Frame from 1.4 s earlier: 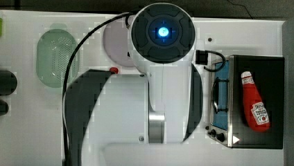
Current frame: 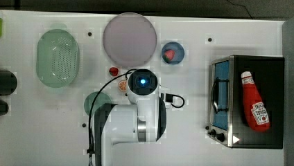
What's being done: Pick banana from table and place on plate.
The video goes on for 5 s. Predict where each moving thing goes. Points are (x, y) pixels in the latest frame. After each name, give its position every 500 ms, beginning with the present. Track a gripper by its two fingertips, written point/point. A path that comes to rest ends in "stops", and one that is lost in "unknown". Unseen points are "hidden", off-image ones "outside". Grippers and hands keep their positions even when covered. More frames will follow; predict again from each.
gripper: (150, 114)/(137, 98) (150, 106)/(138, 91) (148, 113)/(139, 97) (140, 112)/(132, 99) (138, 102)/(134, 95) (143, 111)/(139, 104) (141, 95)/(136, 87) (138, 62)/(133, 53) (133, 54)/(129, 47) (131, 45)/(127, 38) (133, 43)/(124, 28)

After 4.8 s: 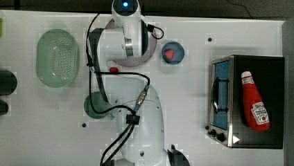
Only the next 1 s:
gripper: (135, 44)/(127, 33) (130, 42)/(120, 25) (135, 47)/(122, 28)

